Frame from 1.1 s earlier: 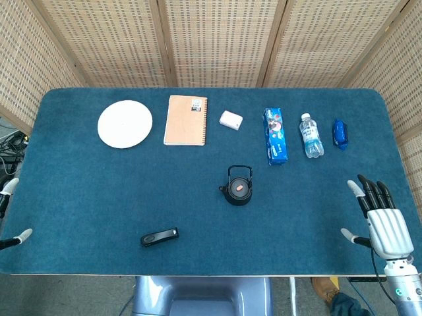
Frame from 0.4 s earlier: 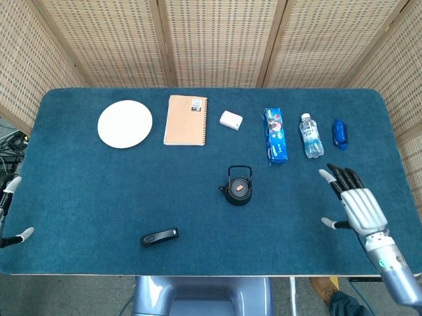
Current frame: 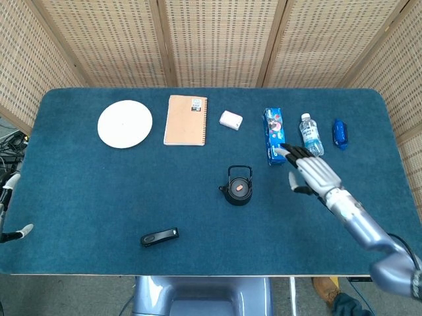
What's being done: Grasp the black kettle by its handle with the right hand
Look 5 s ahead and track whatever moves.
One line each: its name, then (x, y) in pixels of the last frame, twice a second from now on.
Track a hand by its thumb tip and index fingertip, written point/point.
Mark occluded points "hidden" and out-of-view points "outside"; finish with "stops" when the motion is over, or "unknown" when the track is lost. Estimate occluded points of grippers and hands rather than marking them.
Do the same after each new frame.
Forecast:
left robot hand: (32, 225)/(19, 175) (30, 223)/(16, 173) (29, 222)/(15, 172) (29, 222)/(15, 172) (29, 222)/(15, 172) (30, 223)/(15, 172) (29, 224)/(13, 173) (27, 224)/(10, 174) stops
right robot hand: (290, 173)/(275, 150) (266, 161)/(252, 147) (253, 164)/(241, 155) (247, 167)/(237, 162) (247, 170)/(236, 168) (249, 188)/(236, 186) (251, 209)/(234, 178) (246, 232)/(230, 201) (243, 228)/(231, 203) (247, 229)/(236, 206) (247, 230)/(237, 208)

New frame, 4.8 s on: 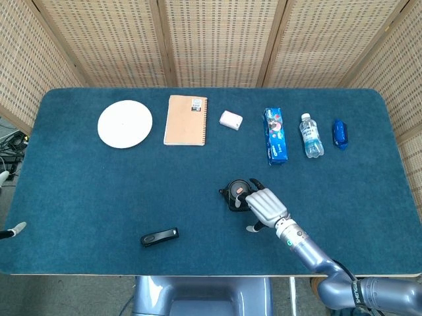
black kettle: (238, 196) (238, 197) (237, 196) (235, 200) (237, 202) (241, 203) (245, 200) (245, 195) (249, 192) (253, 192) (239, 186)
right robot hand: (247, 228)/(237, 206) (247, 232)/(237, 211) (247, 231)/(240, 215) (241, 225)/(246, 217) (237, 219)/(246, 210) (234, 213)/(248, 204) (232, 207)/(254, 200) (237, 194)/(254, 197) (243, 187)/(256, 196) (242, 186)/(256, 195) (227, 182)/(242, 191)

